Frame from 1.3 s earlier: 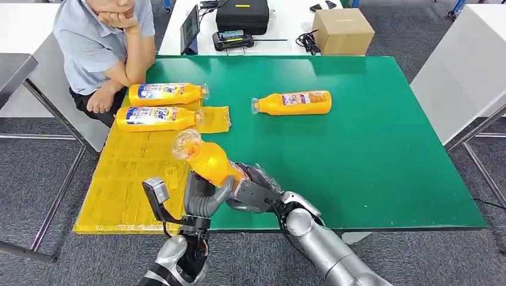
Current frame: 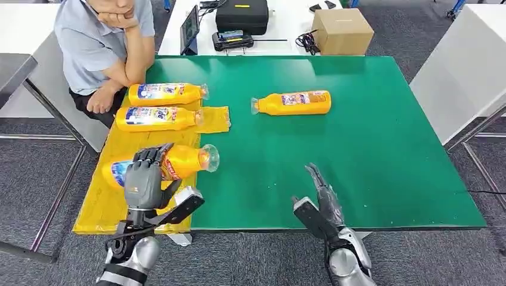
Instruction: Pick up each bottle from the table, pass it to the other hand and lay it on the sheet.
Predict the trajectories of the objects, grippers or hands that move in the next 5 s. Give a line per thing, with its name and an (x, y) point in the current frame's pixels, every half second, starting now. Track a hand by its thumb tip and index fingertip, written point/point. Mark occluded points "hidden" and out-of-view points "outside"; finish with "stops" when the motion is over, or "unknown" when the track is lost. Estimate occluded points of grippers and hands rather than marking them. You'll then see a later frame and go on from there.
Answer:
orange detergent bottle: (158, 166) (143, 178) (152, 175) (153, 171) (152, 170) (152, 170) (152, 170) (152, 170) (153, 162) (155, 149) (155, 139)
orange detergent bottle: (293, 104) (293, 104) (293, 104) (293, 104) (293, 104) (293, 104) (295, 104) (293, 153) (292, 178) stops
left robot hand: (179, 181)/(172, 145) (168, 192)/(163, 162) (176, 186)/(174, 150) (179, 184)/(177, 149) (190, 180)/(195, 142) (209, 189)/(182, 145) (210, 189)/(168, 140) (217, 201)/(180, 151) (227, 210)/(194, 157) (235, 213)/(205, 159) (242, 214)/(214, 158)
right robot hand: (293, 198)/(308, 166) (285, 203)/(309, 164) (288, 206)/(310, 163) (287, 204)/(309, 161) (288, 206)/(310, 164) (290, 206)/(322, 167) (293, 199)/(327, 159) (301, 207)/(326, 161) (305, 209)/(323, 162) (305, 205)/(319, 161) (299, 202)/(309, 159)
human hand on the right: (130, 12)/(100, 16) (130, 11)/(99, 15) (132, 13)/(100, 17) (134, 15)/(103, 19) (132, 13)/(101, 17) (148, 8)/(135, 5) (247, 79)/(242, 88) (262, 145)/(267, 153) (236, 159)/(242, 167) (201, 144)/(201, 156) (180, 125)/(180, 141)

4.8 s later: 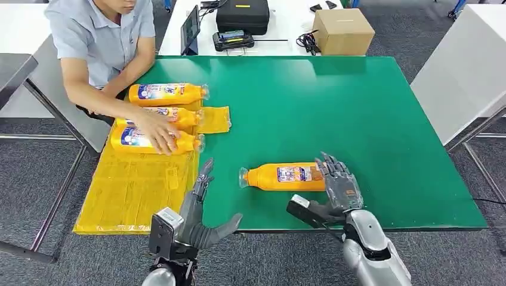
orange detergent bottle: (156, 141) (153, 134) (155, 130) stops
orange detergent bottle: (291, 177) (291, 177) (291, 177) (291, 174) (294, 171) (291, 169) (287, 167) (245, 164) (216, 172) (205, 174) (200, 170)
left robot hand: (240, 215)/(212, 160) (244, 213)/(217, 156) (250, 218)/(226, 163) (249, 221)/(224, 167) (253, 224)/(230, 167) (251, 218)/(226, 166) (247, 209)/(219, 164) (238, 201)/(214, 166) (236, 195)/(208, 162) (233, 189)/(206, 152) (229, 182)/(197, 152)
right robot hand: (304, 202)/(317, 160) (291, 201)/(297, 157) (288, 198)/(295, 156) (289, 193)/(297, 151) (296, 188)/(302, 156) (299, 186)/(302, 157) (300, 185)/(302, 157) (261, 190)/(262, 155) (235, 199)/(232, 162) (224, 204)/(222, 166) (218, 212)/(221, 164)
human hand on the right: (179, 134)/(176, 149) (180, 111)/(185, 129) (179, 109)/(183, 129) (135, 17)/(114, 17) (138, 12)/(108, 11) (140, 14)/(110, 15) (139, 16)/(109, 17) (138, 12)/(108, 14) (135, 12)/(105, 13) (132, 11)/(102, 12) (131, 10)/(100, 12)

